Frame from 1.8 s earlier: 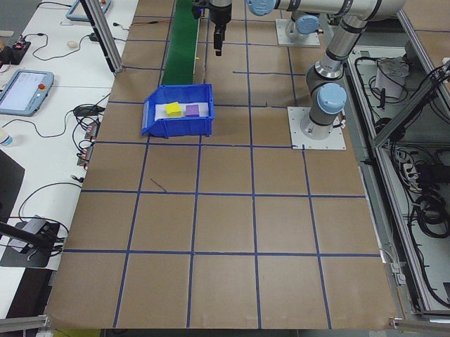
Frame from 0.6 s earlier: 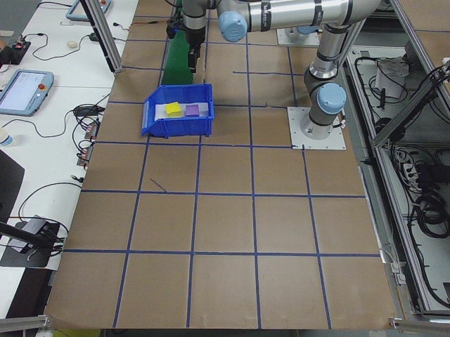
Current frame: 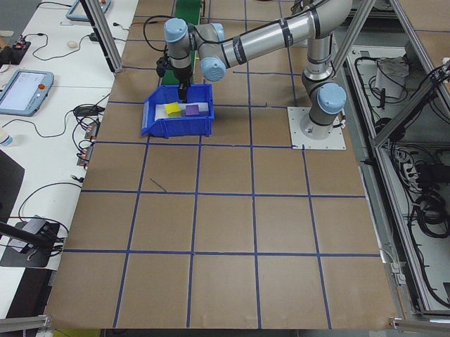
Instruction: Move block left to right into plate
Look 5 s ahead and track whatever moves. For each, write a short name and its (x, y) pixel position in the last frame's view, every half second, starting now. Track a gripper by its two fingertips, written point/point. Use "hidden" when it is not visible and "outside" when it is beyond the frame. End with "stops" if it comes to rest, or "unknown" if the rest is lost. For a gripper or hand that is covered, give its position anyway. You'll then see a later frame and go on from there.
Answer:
purple block: (192, 110) (192, 110) (188, 106) (183, 102) (180, 86) (177, 71) (175, 72) (176, 70) hidden hidden hidden
right gripper: (182, 100)/(184, 94) (188, 114)/(189, 107) (185, 110)/(186, 104) (181, 105)/(182, 99) (178, 89)/(179, 84) (176, 73)/(176, 68) (174, 75)/(175, 69) (172, 75)/(174, 69) (170, 86)/(172, 79) (168, 106)/(169, 99) (166, 113)/(168, 106)

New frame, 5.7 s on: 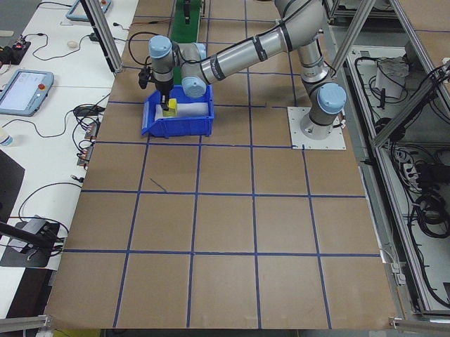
yellow block: (169, 107) (172, 95) (174, 83) (175, 73) (175, 72) (175, 71) (176, 67) (176, 63) (177, 58) (178, 54) (179, 50)
right gripper: (165, 111)/(167, 105) (167, 98)/(169, 92) (169, 84)/(171, 79) (171, 74)/(172, 68) (171, 71)/(173, 65) (172, 69)/(173, 62) (187, 65)/(188, 58) (202, 60)/(203, 55) (217, 56)/(217, 51) stops
left gripper: (187, 24)/(187, 19) (184, 31)/(184, 26) (180, 38)/(181, 33) (179, 42)/(179, 37) (182, 36)/(183, 31) (186, 29)/(186, 25) outside outside outside outside outside

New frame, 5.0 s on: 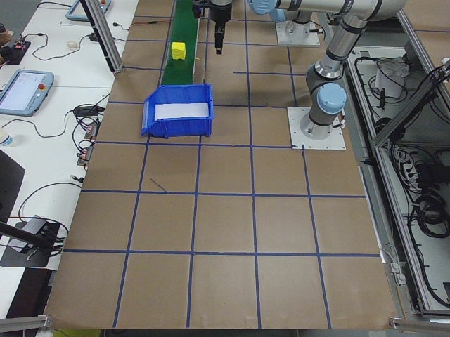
yellow block: (179, 51) (179, 47) (180, 43) (180, 39) (181, 35) (181, 32) (182, 28) (183, 25) (188, 17) (191, 13) hidden
left gripper: outside outside outside outside outside (183, 13)/(183, 8) (181, 18)/(182, 13) (180, 23)/(181, 18) (188, 17)/(189, 13) (193, 14)/(193, 10) outside

